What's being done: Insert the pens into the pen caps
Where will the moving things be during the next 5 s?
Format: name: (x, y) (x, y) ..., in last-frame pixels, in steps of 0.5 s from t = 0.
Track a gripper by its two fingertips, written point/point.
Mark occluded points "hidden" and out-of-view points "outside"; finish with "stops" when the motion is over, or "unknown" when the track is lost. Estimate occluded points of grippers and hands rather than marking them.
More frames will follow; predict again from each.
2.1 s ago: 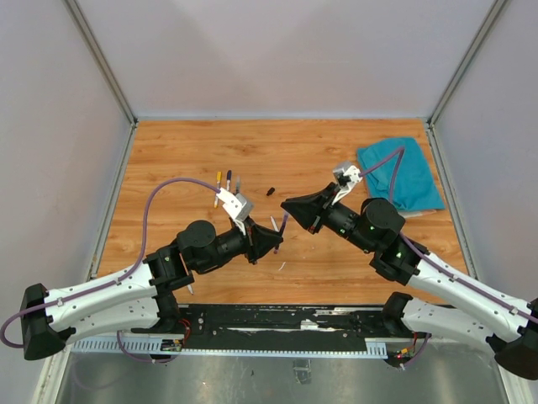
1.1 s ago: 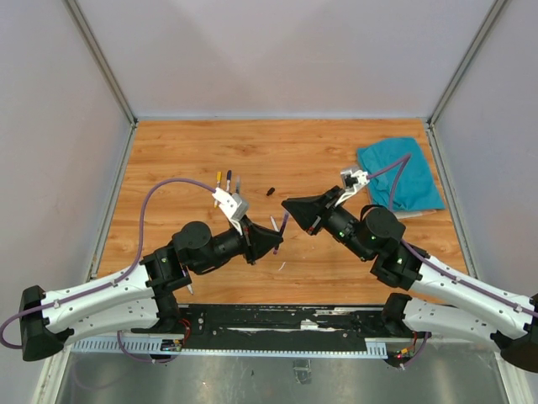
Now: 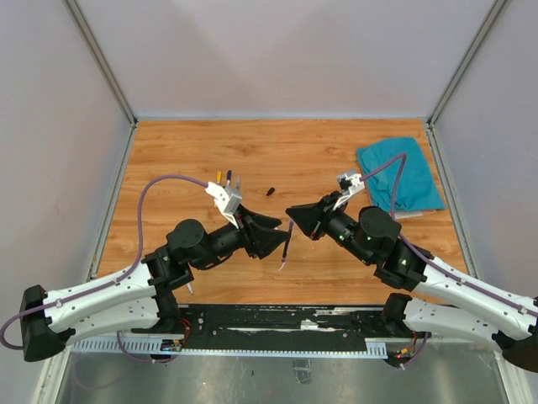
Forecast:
purple pen: (288, 240) (286, 235) (285, 238) (284, 242) (282, 239) (278, 236) (266, 234) (253, 222) (255, 206) (253, 198) (249, 196)
clear pen cap: (292, 217) (292, 211) (292, 215) (292, 219) (290, 218) (285, 214) (271, 213) (256, 201) (258, 186) hidden hidden
robot's left gripper: (281, 222)/(290, 232) (286, 228)/(294, 236) (291, 234)/(292, 236) (290, 239)/(290, 239) (287, 248)/(287, 249) (282, 242)/(283, 242) (270, 239)/(271, 240) (256, 226)/(257, 226) (260, 211)/(261, 211) (255, 203)/(256, 203) (251, 200)/(251, 200)
robot's right gripper: (288, 208)/(290, 207) (288, 202)/(290, 201) (289, 200)/(291, 199) (288, 208)/(290, 206) (288, 220)/(290, 219) (290, 218)/(304, 208) (296, 219)/(320, 206) (318, 223)/(340, 220) (326, 235)/(352, 231) (329, 241)/(355, 237) (329, 244)/(355, 240)

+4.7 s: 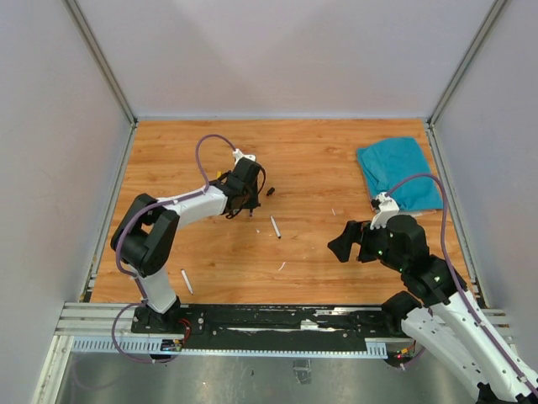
robot's left gripper: (253, 202)/(254, 202) (248, 199)/(249, 199) (246, 196)/(246, 196) (244, 196)/(246, 196) (243, 196)/(248, 196) (244, 188)/(253, 189) (233, 180)/(242, 180) (219, 216)/(228, 214) (223, 210)/(233, 208) stops
robot's right gripper: (330, 243)/(355, 239) (328, 244)/(354, 240) (327, 245)/(352, 241) (326, 245)/(352, 241) (327, 246)/(352, 242) (326, 242)/(352, 239) (328, 232)/(355, 228) (329, 236)/(357, 232) (330, 238)/(357, 235) stops

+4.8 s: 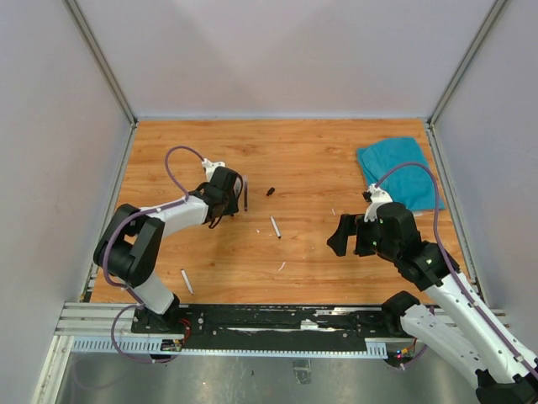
black marker cap: (230, 210) hidden hidden hidden hidden (258, 254) stops
robot's left gripper: (223, 208)/(233, 206) (225, 210)/(231, 208) (226, 210)/(230, 210) (231, 226)/(234, 226) (254, 251)/(261, 252) (246, 245)/(258, 246) (218, 245)/(232, 241) (187, 281)/(201, 269) (182, 284)/(193, 273) (181, 283)/(188, 275) (185, 277)/(185, 277)
robot's right gripper: (329, 241)/(356, 237) (329, 241)/(356, 237) (329, 241)/(356, 237) (329, 241)/(356, 237) (327, 241)/(354, 237) (330, 224)/(358, 220) (345, 191)/(374, 187) (345, 182)/(376, 177) (348, 180)/(381, 173) stops

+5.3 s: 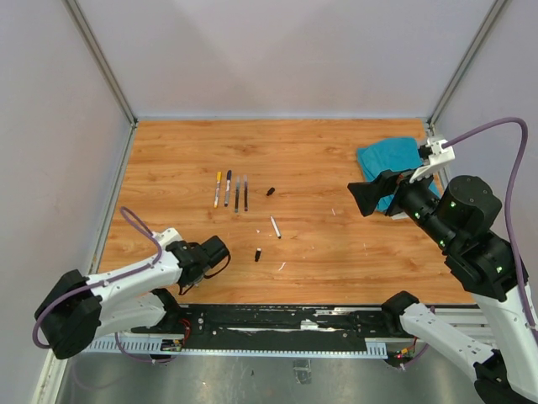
white marker pen: (193, 274) (218, 260) (227, 254) (234, 253) (249, 254) (253, 253) (240, 261) (247, 245) (262, 236) (268, 235) (269, 233)
robot's left gripper: (188, 273)/(189, 273) (217, 255)/(217, 255) (226, 250)/(226, 250) (232, 249)/(232, 249) (248, 252)/(252, 252) (252, 251)/(254, 251) (241, 256)/(242, 256) (246, 240)/(248, 240) (263, 231)/(265, 231) (268, 229)/(269, 229) (269, 226)/(271, 226)
robot's right gripper: (350, 182)/(382, 173) (340, 184)/(371, 174) (353, 158)/(383, 148) (370, 155)/(399, 145) (354, 155)/(386, 147) (350, 157)/(381, 149) (333, 184)/(363, 176) (313, 229)/(334, 223) (281, 242)/(296, 237) (270, 238)/(277, 236) (265, 237)/(269, 237)

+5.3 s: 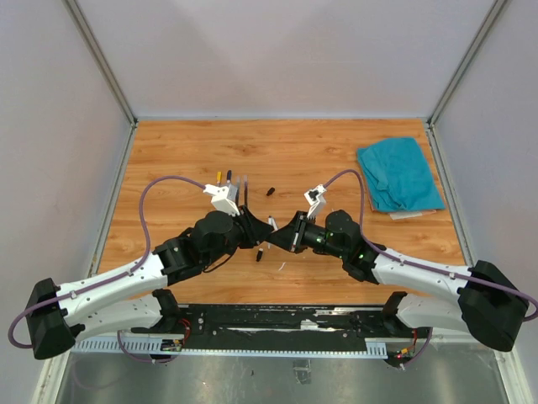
white marker pen: (270, 232) (301, 220) (314, 221) hidden hidden hidden hidden hidden (244, 225) (227, 213) (214, 207)
robot's left gripper: (268, 227)/(272, 226) (258, 217)/(273, 217) (250, 214)/(269, 218) (263, 217)/(282, 226) (279, 226)/(292, 234) (290, 235)/(292, 236) (285, 233)/(286, 234) (264, 234)/(266, 235) (250, 230)/(251, 231) (227, 216)/(229, 216) (217, 209)/(218, 209)
robot's right gripper: (266, 238)/(267, 238) (299, 223)/(300, 222) (314, 221)/(315, 220) (302, 226)/(301, 225) (292, 225)/(291, 224) (289, 224)/(288, 224) (295, 227)/(289, 219) (300, 252)/(306, 233) (290, 259)/(309, 246) (279, 246)/(302, 244) (264, 243)/(286, 242)

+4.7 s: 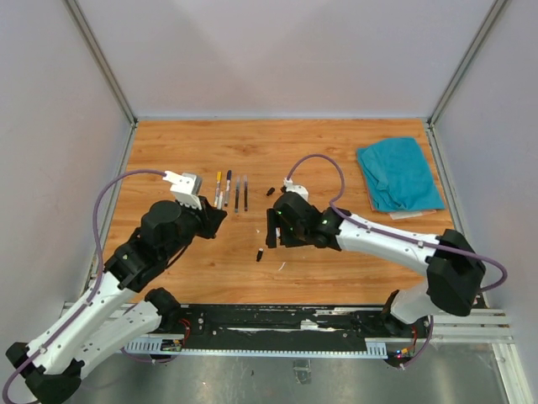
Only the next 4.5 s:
black marker cap: (259, 254) (259, 254) (259, 254) (259, 254) (288, 256) (318, 258) (319, 260) (314, 260) stops
robot's right gripper: (268, 241)/(291, 239) (261, 244)/(282, 243) (253, 254)/(269, 253) (253, 253)/(263, 253) (264, 253)/(267, 252) (314, 255)/(318, 255) (318, 259)/(321, 258) (313, 261)/(317, 259) (315, 263)/(322, 261) (313, 264)/(317, 262)

